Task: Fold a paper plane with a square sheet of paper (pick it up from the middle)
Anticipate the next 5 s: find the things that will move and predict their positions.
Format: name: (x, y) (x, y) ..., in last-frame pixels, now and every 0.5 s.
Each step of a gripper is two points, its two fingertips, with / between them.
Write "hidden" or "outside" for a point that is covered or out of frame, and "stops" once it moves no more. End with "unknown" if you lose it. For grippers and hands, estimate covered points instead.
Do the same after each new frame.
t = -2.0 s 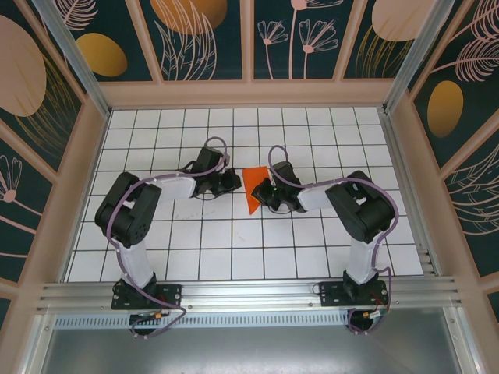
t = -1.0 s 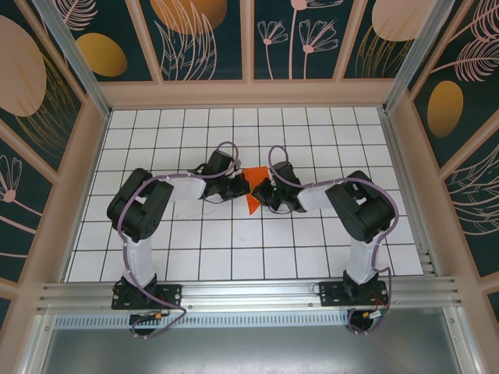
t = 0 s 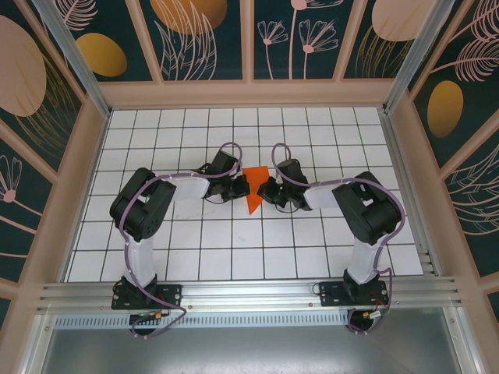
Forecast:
robot's right gripper: (258, 193)/(259, 193) (262, 191)/(262, 192) (268, 185)/(268, 186) (266, 183)/(266, 184) (252, 208)/(253, 208) (253, 211)/(253, 212) (253, 204)/(254, 204) (253, 207)/(253, 207) (259, 201)/(259, 201) (259, 194)/(260, 195) (257, 202)/(257, 202)

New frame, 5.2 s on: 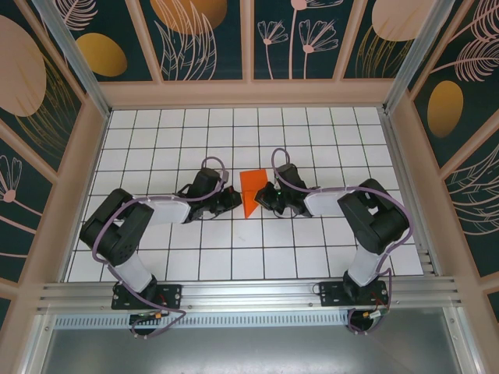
robot's left gripper: (241, 200)/(242, 200) (250, 205)/(250, 204) (248, 210)/(248, 210) (247, 210)/(248, 209) (247, 210)/(248, 210) (247, 210)/(248, 209) (248, 210)/(248, 209) (250, 205)/(251, 205) (251, 207)/(251, 207) (244, 217)/(245, 217) (246, 197)/(247, 197)
robot's right gripper: (256, 199)/(256, 199) (254, 200)/(254, 200) (254, 200)/(254, 200) (253, 201)/(254, 202) (268, 189)/(268, 190) (256, 193)/(257, 193) (253, 198)/(253, 199) (253, 199)/(253, 199) (253, 198)/(253, 199) (253, 198)/(253, 199) (253, 191)/(256, 193)

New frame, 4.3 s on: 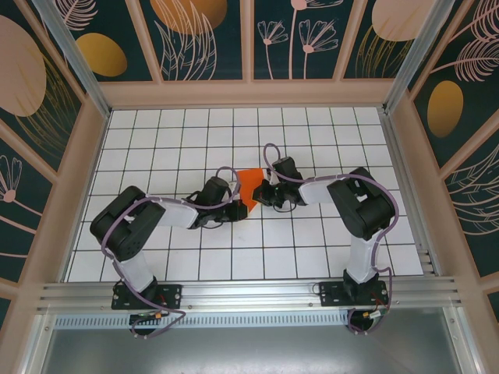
orange folded paper: (251, 189) (251, 189) (252, 189) (252, 189) (252, 189) (252, 188) (255, 179) (257, 177) (258, 182) stops
robot's left gripper: (247, 213)/(248, 213) (243, 209)/(243, 209) (248, 190)/(249, 190) (241, 195)/(242, 195) (241, 195)/(242, 195) (240, 196)/(241, 196) (230, 179)/(241, 177) (233, 187)/(247, 189) (239, 190)/(250, 196) (245, 196)/(254, 203) (246, 196)/(250, 200)
robot's right gripper: (253, 198)/(253, 199) (254, 197)/(254, 198) (260, 183)/(266, 188) (265, 190)/(272, 196) (260, 191)/(265, 195) (256, 188)/(258, 189) (260, 178)/(261, 178) (261, 182)/(261, 182) (265, 190)/(266, 191) (261, 191)/(262, 191) (258, 186)/(262, 194)

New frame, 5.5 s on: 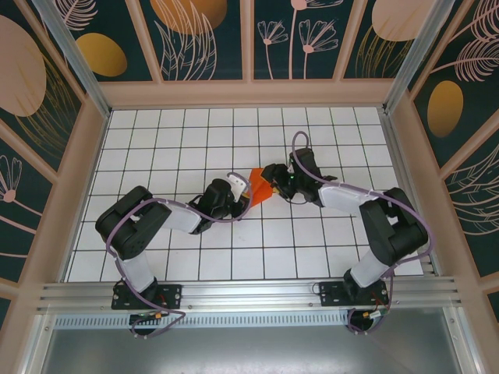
robot's right gripper: (262, 175)/(271, 185) (261, 189)/(269, 194) (261, 193)/(268, 196) (259, 190)/(266, 193) stops

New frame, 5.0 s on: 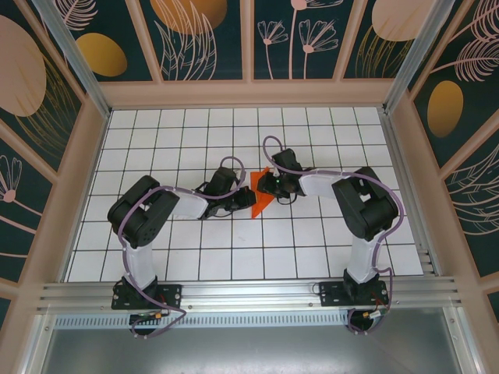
robot's right gripper: (260, 189)/(267, 191) (260, 189)/(267, 191) (261, 190)/(267, 192) (261, 190)/(267, 192) (261, 188)/(267, 190) (262, 176)/(267, 178) (260, 194)/(261, 194) (259, 196)/(260, 196) (258, 191)/(259, 191) (262, 177)/(262, 177) (255, 189)/(256, 190)

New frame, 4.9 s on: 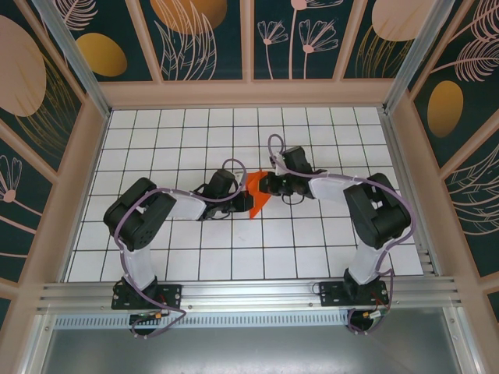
robot's left gripper: (252, 203)/(253, 203) (251, 204)/(252, 204) (251, 204)/(252, 204) (251, 204)/(252, 204) (251, 204)/(251, 204) (251, 204)/(251, 204) (251, 204)/(251, 204) (250, 204)/(251, 204) (249, 205)/(250, 205) (247, 189)/(249, 189) (248, 194)/(248, 194)
robot's right gripper: (259, 187)/(260, 188) (253, 189)/(254, 189) (259, 174)/(260, 174) (264, 165)/(265, 166) (255, 184)/(255, 184) (254, 187)/(255, 188) (257, 176)/(258, 176) (268, 167)/(269, 167) (254, 188)/(255, 188) stops

